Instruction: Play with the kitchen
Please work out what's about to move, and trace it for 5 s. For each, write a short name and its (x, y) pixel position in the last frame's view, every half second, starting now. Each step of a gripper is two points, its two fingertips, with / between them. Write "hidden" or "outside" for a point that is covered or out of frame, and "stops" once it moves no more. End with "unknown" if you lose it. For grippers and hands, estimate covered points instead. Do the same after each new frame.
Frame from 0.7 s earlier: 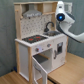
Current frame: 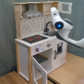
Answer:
gripper: (53, 13)/(55, 20) (51, 14)/(54, 21) (48, 17)/(53, 23) (44, 25)/(49, 29) (40, 33)/(46, 35) (40, 38)/(46, 39) (42, 43)/(48, 43) (44, 46)/(50, 45) (44, 47)/(49, 45) (41, 49)/(47, 47) (38, 50)/(43, 48)

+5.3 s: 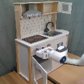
gripper: (36, 50)/(42, 48) (33, 51)/(39, 49) (36, 50)/(36, 50) (36, 50)/(36, 50) (36, 50)/(36, 50) (36, 50)/(36, 50) (36, 50)/(36, 50) (36, 50)/(36, 50) (36, 50)/(36, 50) (36, 50)/(36, 50) (35, 47)/(37, 53)

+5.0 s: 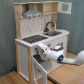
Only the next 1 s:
gripper: (35, 47)/(37, 53) (36, 48)/(38, 54) (38, 49)/(40, 55)

